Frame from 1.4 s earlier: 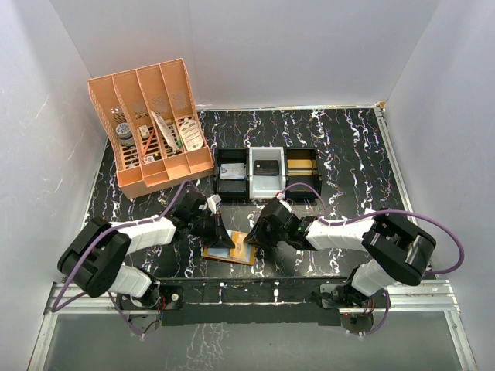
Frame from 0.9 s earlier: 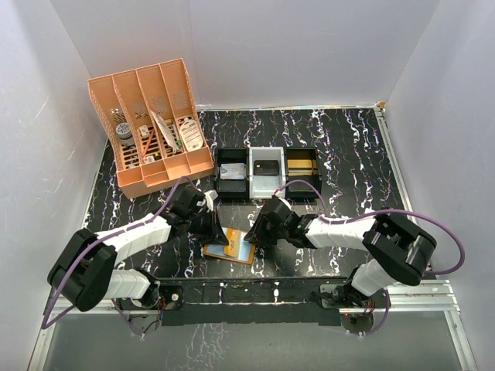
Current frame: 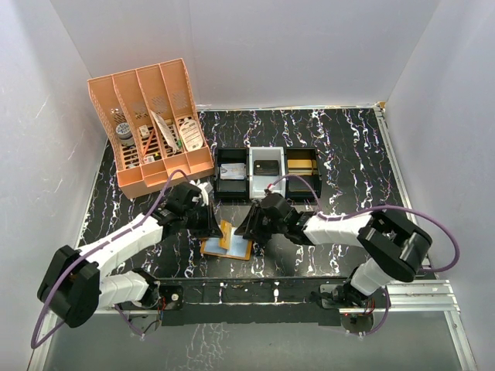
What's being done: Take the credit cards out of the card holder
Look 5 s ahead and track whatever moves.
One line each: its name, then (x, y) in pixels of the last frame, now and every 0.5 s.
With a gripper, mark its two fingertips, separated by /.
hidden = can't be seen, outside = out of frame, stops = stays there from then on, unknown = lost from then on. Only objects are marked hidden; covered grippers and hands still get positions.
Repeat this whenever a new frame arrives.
orange credit card: (225, 234) (227, 226) (229, 217) (230, 211) (231, 210) (232, 208) (232, 206) (233, 202) (240, 192) (268, 173) (289, 167)
robot's left gripper: (221, 235)/(222, 234) (216, 221)/(217, 220) (220, 215)/(221, 214) (226, 211)/(226, 211) (226, 213)/(226, 212) (227, 210)/(227, 209) (227, 208)/(227, 207) (228, 203)/(228, 203) (227, 203)/(228, 201) (205, 199)/(220, 195) (185, 197)/(207, 192)
robot's right gripper: (236, 232)/(243, 236) (239, 206)/(254, 213) (252, 197)/(265, 203) (263, 199)/(275, 209) (241, 195)/(248, 200) (233, 204)/(235, 206) (234, 205)/(235, 205) (233, 202)/(234, 203) (237, 198)/(237, 199) (269, 168)/(270, 168) (292, 164)/(294, 162)

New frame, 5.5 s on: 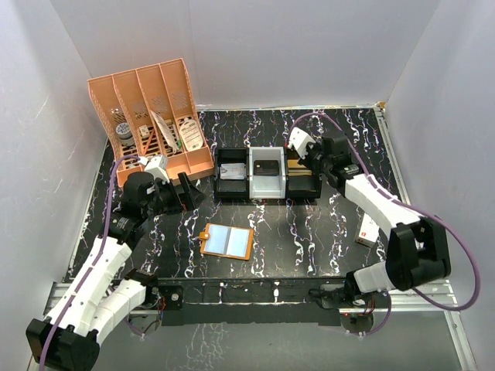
robot's left gripper: (183, 199)/(206, 195) (184, 204)/(207, 199) (182, 202)/(205, 198) (184, 202)/(206, 197) (186, 200)/(208, 196) (186, 203)/(207, 198) (198, 230)/(216, 222) (203, 239)/(218, 231) (204, 241)/(218, 233) (207, 244)/(219, 238) (210, 245)/(221, 240)
robot's right gripper: (306, 159)/(307, 157) (304, 162)/(305, 160) (299, 160)/(300, 158) (298, 162)/(299, 160) (298, 170)/(301, 162) (294, 150)/(304, 139) (264, 188)/(270, 189) (242, 239)/(247, 241) (242, 241)/(247, 243) (240, 242)/(245, 243) (230, 241)/(232, 241)

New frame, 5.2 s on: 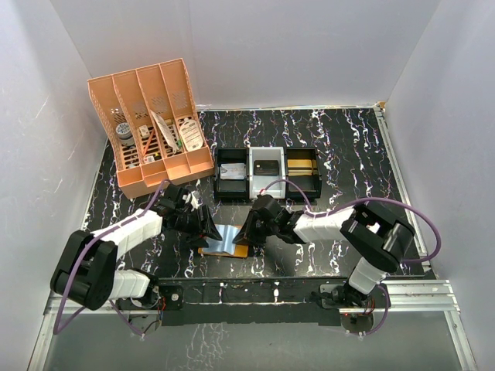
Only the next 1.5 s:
robot's left gripper: (207, 245)/(220, 238) (200, 242)/(217, 235) (194, 238)/(217, 230) (155, 173)/(185, 161)
robot's right gripper: (234, 241)/(235, 241) (240, 241)/(242, 242) (241, 229)/(254, 235) (291, 143)/(323, 146)

